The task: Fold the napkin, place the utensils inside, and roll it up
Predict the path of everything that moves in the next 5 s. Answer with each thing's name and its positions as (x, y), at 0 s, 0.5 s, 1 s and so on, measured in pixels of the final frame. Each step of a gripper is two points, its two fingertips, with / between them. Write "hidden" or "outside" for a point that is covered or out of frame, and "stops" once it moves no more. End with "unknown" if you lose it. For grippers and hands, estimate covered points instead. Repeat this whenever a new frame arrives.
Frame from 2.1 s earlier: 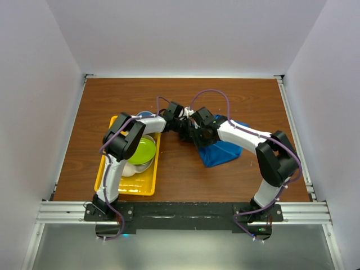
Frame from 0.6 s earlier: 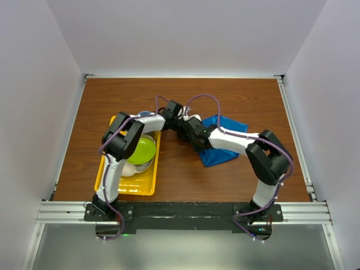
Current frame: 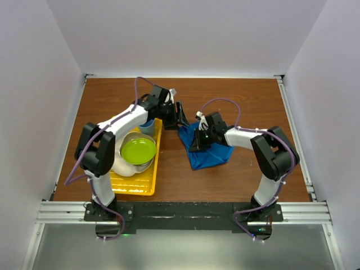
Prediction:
blue cloth napkin: (207, 145) (207, 146) (208, 146) (209, 147) (212, 147) (215, 146) (215, 146) (215, 146) (214, 148) (210, 147) (209, 149)
robot's left gripper: (180, 129)/(189, 126) (177, 144)/(188, 139) (183, 148)/(190, 142) (188, 146)/(189, 146) (191, 146)/(191, 146) (191, 147)/(191, 147) (191, 148)/(191, 148) (188, 148)/(191, 146) (188, 132)/(194, 129) (190, 132)/(194, 130) (194, 135)/(194, 135)
robot's right gripper: (190, 151)/(190, 151) (190, 153)/(190, 153) (191, 153)/(191, 153) (193, 154)/(193, 154) (189, 152)/(199, 148) (189, 157)/(200, 151) (195, 157)/(198, 155) (195, 156)/(195, 156) (198, 154)/(199, 154) (193, 153)/(193, 153) (194, 159)/(194, 159)

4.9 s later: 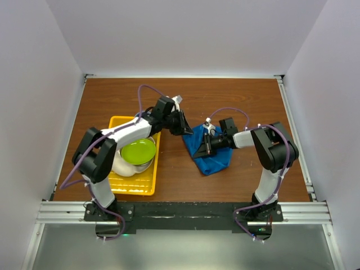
robot's left gripper: (192, 133)/(193, 133) (196, 142)/(196, 142) (195, 145)/(195, 145) (196, 145)/(196, 145) (196, 145)/(196, 145) (191, 142)/(192, 142) (183, 127)/(192, 125) (183, 147)/(191, 144) (187, 146)/(194, 140) (192, 145)/(193, 144) (190, 145)/(191, 145)
robot's right gripper: (193, 158)/(194, 158) (195, 161)/(195, 161) (201, 156)/(205, 156) (200, 157)/(211, 153) (193, 161)/(204, 153) (195, 156)/(195, 156) (193, 158)/(193, 158) (194, 155)/(194, 155) (194, 155)/(194, 155) (194, 153)/(194, 153) (194, 154)/(203, 151)

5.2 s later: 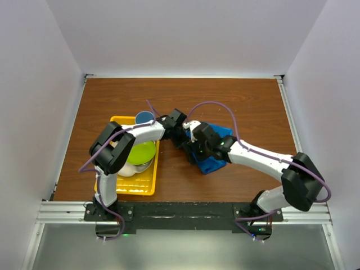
robot's left gripper: (189, 147)/(190, 146) (187, 148)/(188, 148) (185, 148)/(186, 147) (184, 144)/(190, 141) (187, 136)/(191, 134) (195, 137)/(195, 137) stops
robot's right gripper: (189, 159)/(200, 152) (189, 160)/(200, 151) (190, 157)/(192, 156) (192, 157)/(194, 157) (196, 153)/(197, 154) (199, 153)/(200, 154) (201, 151)/(203, 153) (207, 147)/(215, 147) (213, 165)/(215, 165) (203, 149)/(213, 146) (192, 152)/(203, 145)

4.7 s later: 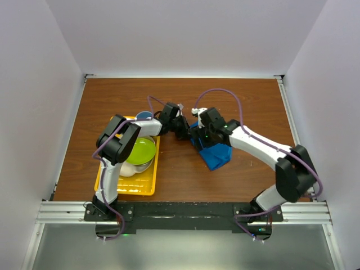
blue cloth napkin: (211, 144) (211, 144) (208, 145) (203, 145) (203, 145) (204, 145) (205, 146) (205, 148) (205, 149) (203, 147) (203, 144)
robot's left gripper: (196, 138)/(196, 138) (195, 138)/(195, 138) (193, 139)/(193, 139) (177, 129)/(187, 126) (178, 143)/(190, 137) (186, 146)/(192, 142) (192, 144)/(192, 144) (190, 146)/(190, 146) (189, 149)/(189, 149) (188, 141)/(194, 138) (190, 128)/(194, 127)
robot's right gripper: (196, 148)/(208, 142) (193, 151)/(203, 145) (196, 150)/(198, 149) (190, 149)/(192, 149) (189, 150)/(190, 150) (190, 149)/(191, 149) (195, 150)/(200, 149) (186, 157)/(199, 148) (192, 154)/(194, 153) (195, 149)/(195, 149) (195, 149)/(195, 149)

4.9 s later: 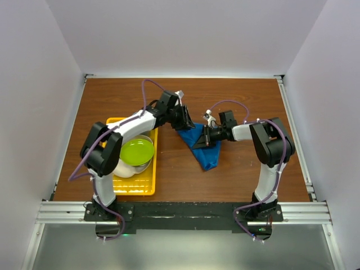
blue cloth napkin: (202, 143) (205, 145) (207, 144) (210, 142) (210, 142) (209, 144) (209, 145) (208, 147) (206, 149) (202, 147) (203, 147)
robot's left gripper: (190, 128)/(194, 127) (192, 134)/(193, 134) (197, 138)/(197, 138) (199, 137)/(199, 137) (199, 137)/(199, 137) (199, 137)/(199, 137) (199, 138)/(199, 138) (198, 140)/(198, 140) (198, 141)/(198, 141) (187, 128)/(192, 126) (185, 138)/(186, 137)
robot's right gripper: (193, 149)/(193, 149) (197, 150)/(197, 150) (199, 149)/(200, 150) (210, 151)/(218, 151) (223, 162)/(226, 162) (210, 154)/(217, 154) (215, 159)/(222, 158) (193, 151)/(204, 142) (193, 152)/(198, 149) (192, 150)/(193, 150) (192, 149)/(193, 149)

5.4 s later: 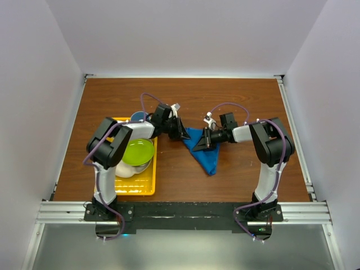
robot's left gripper: (190, 138)/(190, 138) (186, 128)/(191, 127) (182, 143)/(193, 139) (190, 142)/(190, 142) (190, 145)/(190, 145) (189, 147)/(189, 147) (188, 148)/(188, 148) (184, 146)/(189, 143) (183, 131)/(189, 128) (197, 137)/(198, 136) (203, 134)/(203, 134)
robot's right gripper: (194, 151)/(194, 151) (194, 151)/(194, 151) (194, 151)/(194, 151) (196, 150)/(197, 150) (195, 151)/(204, 147) (188, 158)/(199, 150) (195, 156)/(200, 153) (195, 155)/(197, 155) (195, 151)/(196, 151) (198, 149)/(199, 150) (202, 149)/(203, 149)

